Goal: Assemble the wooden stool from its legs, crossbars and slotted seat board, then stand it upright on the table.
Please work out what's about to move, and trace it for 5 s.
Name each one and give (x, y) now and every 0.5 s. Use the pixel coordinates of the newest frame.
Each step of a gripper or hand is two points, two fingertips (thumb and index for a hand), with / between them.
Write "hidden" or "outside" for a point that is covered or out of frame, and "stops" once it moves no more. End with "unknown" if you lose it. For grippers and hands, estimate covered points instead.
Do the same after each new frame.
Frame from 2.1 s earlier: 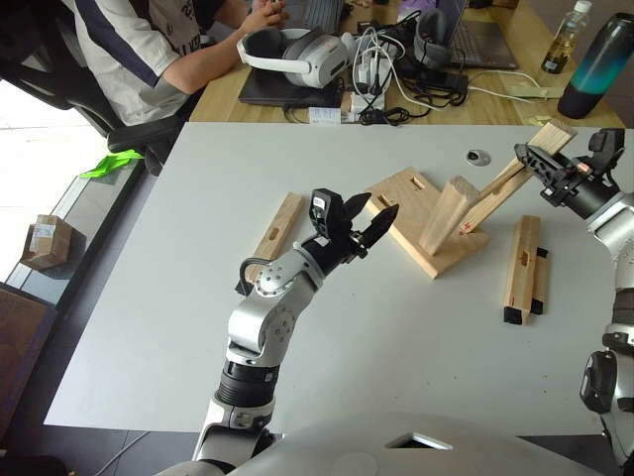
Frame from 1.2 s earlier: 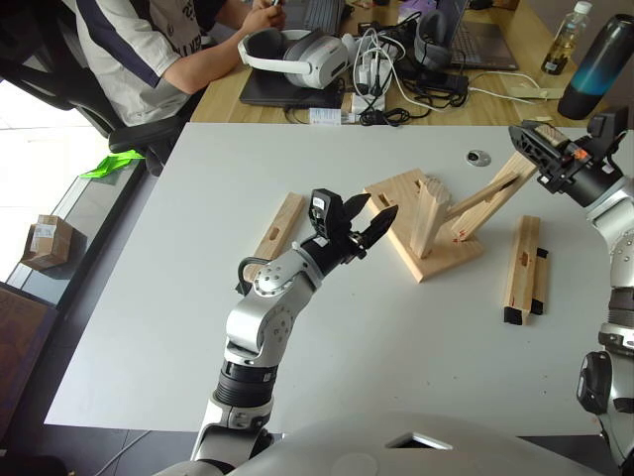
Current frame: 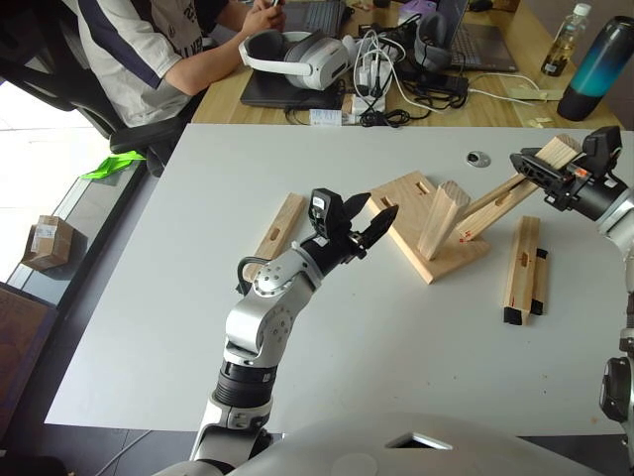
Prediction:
wooden stool leg: (443, 220) (442, 223) (444, 223) (446, 223) (443, 224) (447, 223) (446, 224) (447, 224) (451, 227) (463, 235) (471, 227)
wooden stool leg marked 4: (517, 189) (515, 189) (517, 188) (518, 189) (516, 190) (518, 187) (515, 186) (517, 186) (520, 188) (528, 191) (529, 181)
thin wooden crossbar: (485, 199) (485, 199) (486, 198) (488, 197) (486, 200) (489, 197) (489, 199) (490, 199) (492, 201) (501, 205) (505, 197)
left gripper: (371, 193)/(399, 204) (371, 193)/(399, 205) (372, 193)/(400, 207) (380, 191)/(408, 209) (387, 185)/(417, 205) (387, 191)/(416, 210) (385, 190)/(414, 208) (359, 176)/(385, 183) (338, 163)/(362, 162) stops
right gripper: (510, 156)/(522, 150) (508, 153)/(520, 148) (510, 151)/(522, 146) (511, 148)/(523, 142) (506, 153)/(518, 148) (513, 143)/(526, 139) (522, 122)/(535, 117) (497, 114)/(506, 108) (471, 127)/(478, 121) (453, 196)/(458, 191) (473, 163)/(478, 158)
hand on the left: (276, 6)/(284, 12) (277, 6)/(284, 13) (277, 5)/(284, 12) (277, 6)/(285, 12) (277, 6)/(285, 12) (275, 5)/(283, 11) (273, 4)/(281, 9) (266, 3)/(273, 6) (260, 2)/(266, 4) outside outside

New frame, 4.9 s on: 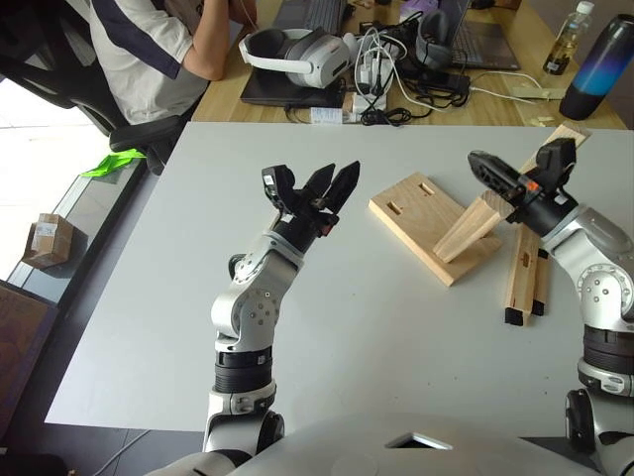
wooden stool leg: (472, 227) (470, 226) (467, 221) (470, 221) (472, 221) (472, 221) (472, 221) (467, 220) (461, 215) stops
wooden stool leg marked 4: (530, 181) (523, 181) (519, 176) (522, 174) (524, 174) (524, 174) (524, 174) (520, 172) (518, 170) (520, 173) (523, 178)
left gripper: (335, 164)/(359, 161) (334, 164)/(359, 162) (336, 166)/(361, 164) (335, 165)/(360, 164) (409, 171)/(455, 214) (446, 191)/(487, 241) (460, 178)/(501, 229) (461, 173)/(501, 217) (462, 181)/(492, 209) (460, 183)/(487, 207) (457, 183)/(483, 206)
right gripper: (469, 157)/(474, 152) (489, 187)/(496, 184) (469, 192)/(475, 187) (503, 135)/(510, 130) outside (583, 109)/(601, 105) (576, 109)/(593, 105) (571, 125)/(589, 119) (544, 141)/(566, 135) (540, 139)/(565, 133) (539, 145)/(565, 140)
hand on the left: outside outside outside outside outside outside (279, 2)/(289, 7) (278, 1)/(287, 7) (269, 0)/(277, 4) (272, 1)/(280, 6) (274, 3)/(282, 9)

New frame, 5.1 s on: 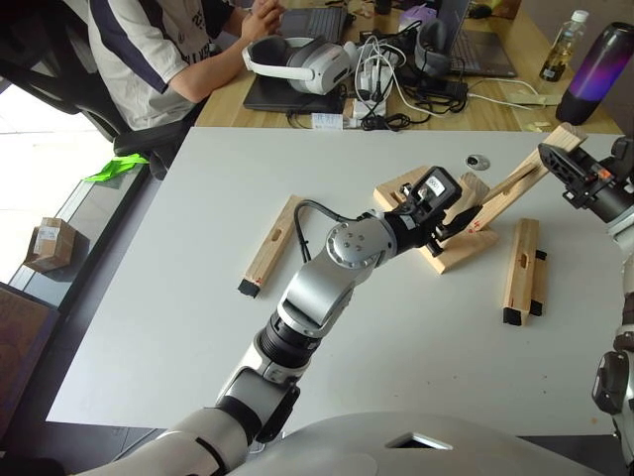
wooden stool leg: (458, 210) (457, 210) (456, 210) (456, 209) (457, 209) (457, 210) (453, 203) (449, 196) stops
wooden stool leg marked 4: (524, 179) (519, 178) (522, 179) (523, 177) (523, 178) (521, 179) (517, 174) (513, 167) (514, 163) stops
thin wooden crossbar: (500, 188) (499, 186) (497, 184) (499, 181) (498, 186) (496, 190) (492, 181) (488, 171) (489, 164) stops
left gripper: (457, 182)/(482, 206) (456, 182)/(482, 205) (455, 181)/(481, 204) (456, 180)/(482, 203) (456, 180)/(482, 204) (455, 181)/(481, 205) (450, 175)/(476, 196) (445, 168)/(473, 185) (447, 164)/(476, 180) stops
right gripper: (539, 146)/(565, 142) (531, 145)/(557, 141) (526, 164)/(555, 154) (534, 147)/(567, 139) (520, 151)/(554, 145) (516, 160)/(550, 150) (516, 159)/(547, 151) (517, 153)/(547, 148) (527, 130)/(556, 128) (544, 101)/(566, 94) (538, 117)/(565, 111)

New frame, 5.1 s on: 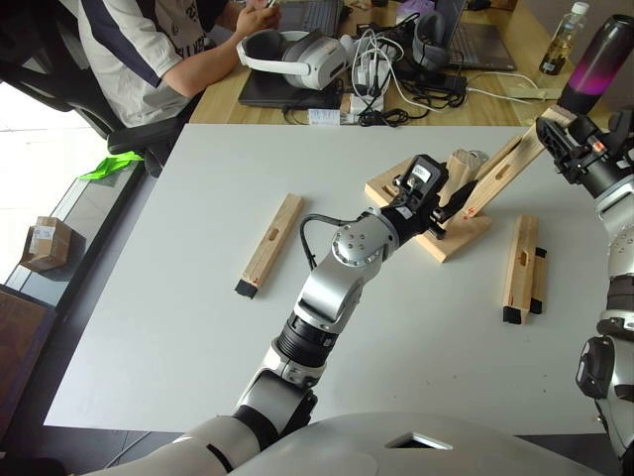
slotted wooden seat board: (428, 208) (431, 211) (434, 214) (435, 214) (434, 214) (434, 214) (434, 212) (432, 213) (440, 213) stops
wooden stool leg: (451, 192) (455, 195) (458, 197) (459, 197) (458, 197) (458, 196) (458, 195) (457, 201) (463, 204) stops
wooden stool leg marked 4: (517, 164) (521, 166) (524, 169) (525, 170) (525, 170) (525, 171) (523, 168) (518, 167) (521, 170) (526, 172) (533, 177)
thin wooden crossbar: (490, 165) (494, 168) (498, 173) (499, 175) (499, 174) (498, 174) (498, 172) (497, 178) (505, 184) stops
left gripper: (449, 164)/(477, 180) (451, 166)/(480, 184) (455, 169)/(484, 188) (456, 170)/(484, 188) (455, 169)/(484, 188) (455, 169)/(484, 187) (456, 167)/(485, 186) (455, 175)/(481, 197) (460, 178)/(481, 204) stops
right gripper: (537, 119)/(565, 113) (482, 150)/(497, 145) (486, 118)/(498, 112) (546, 97)/(558, 92) (572, 97)/(591, 92) (556, 121)/(585, 115) (539, 127)/(570, 123) (533, 122)/(561, 121) (535, 121)/(561, 121) (544, 128)/(570, 128) (555, 136)/(582, 138)

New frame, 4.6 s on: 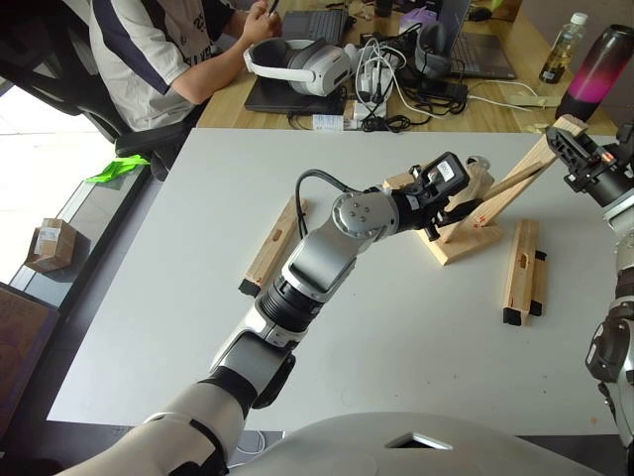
wooden stool leg marked 4: (527, 173) (534, 178) (532, 178) (531, 176) (530, 176) (529, 175) (527, 175) (529, 176) (533, 178) (536, 179) (536, 182)
thin wooden crossbar: (508, 182) (510, 184) (508, 184) (505, 181) (504, 179) (504, 182) (504, 186) (505, 189) (507, 190) stops
left gripper: (462, 176)/(483, 200) (463, 176)/(484, 201) (462, 176)/(483, 201) (461, 176)/(483, 201) (461, 176)/(482, 200) (461, 176)/(483, 201) (462, 177)/(483, 202) (460, 179)/(483, 206) (458, 184)/(482, 213) (456, 189)/(480, 220) (461, 169)/(487, 197)
right gripper: (546, 129)/(572, 129) (558, 138)/(584, 141) (538, 155)/(571, 150) (534, 157)/(574, 149) (538, 145)/(587, 133) (521, 143)/(566, 128) (507, 147)/(551, 130) (522, 123)/(571, 113) (543, 87)/(597, 89) (565, 52)/(624, 65) (468, 159)/(487, 145)
hand on the left: (268, 10)/(279, 17) (274, 12)/(285, 16) (273, 13)/(284, 17) (277, 14)/(290, 20) (278, 14)/(293, 22) (278, 14)/(292, 21) (278, 13)/(292, 20) (277, 11)/(291, 17) (275, 7)/(290, 13) (272, 4)/(288, 9) (279, 13)/(295, 20)

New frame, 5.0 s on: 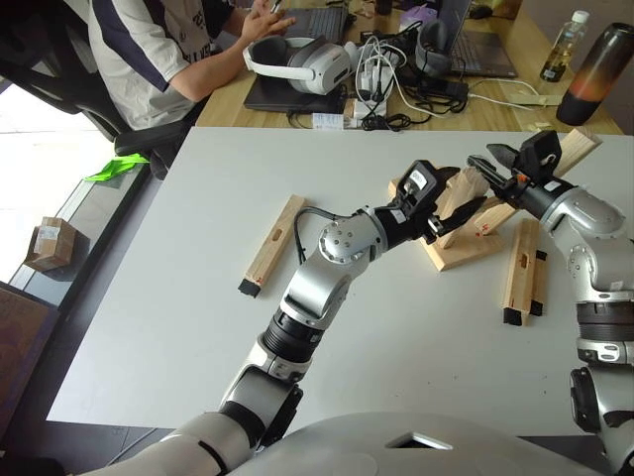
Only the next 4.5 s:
slotted wooden seat board: (447, 217) (452, 204) (463, 201) (467, 198) (469, 196) (469, 195) (461, 201) (453, 206) stops
wooden stool leg: (462, 207) (448, 187) (468, 186) (476, 183) (481, 180) (484, 179) (475, 185) (467, 191) stops
wooden stool leg marked 4: (536, 182) (532, 171) (547, 168) (551, 164) (553, 159) (554, 157) (548, 162) (543, 168) stops
thin wooden crossbar: (506, 195) (498, 181) (514, 177) (520, 174) (523, 171) (525, 170) (520, 175) (514, 180) stops
left gripper: (461, 169)/(487, 197) (429, 98)/(466, 122) (427, 93)/(466, 115) (424, 93)/(463, 113) (419, 94)/(459, 113) (422, 101)/(461, 120) (450, 132)/(484, 155) (478, 162)/(508, 189) (515, 146)/(553, 173) (452, 54)/(497, 71)
right gripper: (468, 159)/(487, 145) (507, 61)/(525, 64) (497, 133)/(511, 136) (500, 139)/(513, 142) (506, 128)/(518, 132) (516, 112)/(529, 116) (547, 75)/(561, 79) (578, 37)/(592, 43) (562, 34)/(577, 37) (479, 156)/(485, 162)
hand on the left: (279, 13)/(295, 20) (274, 3)/(283, 9) stops

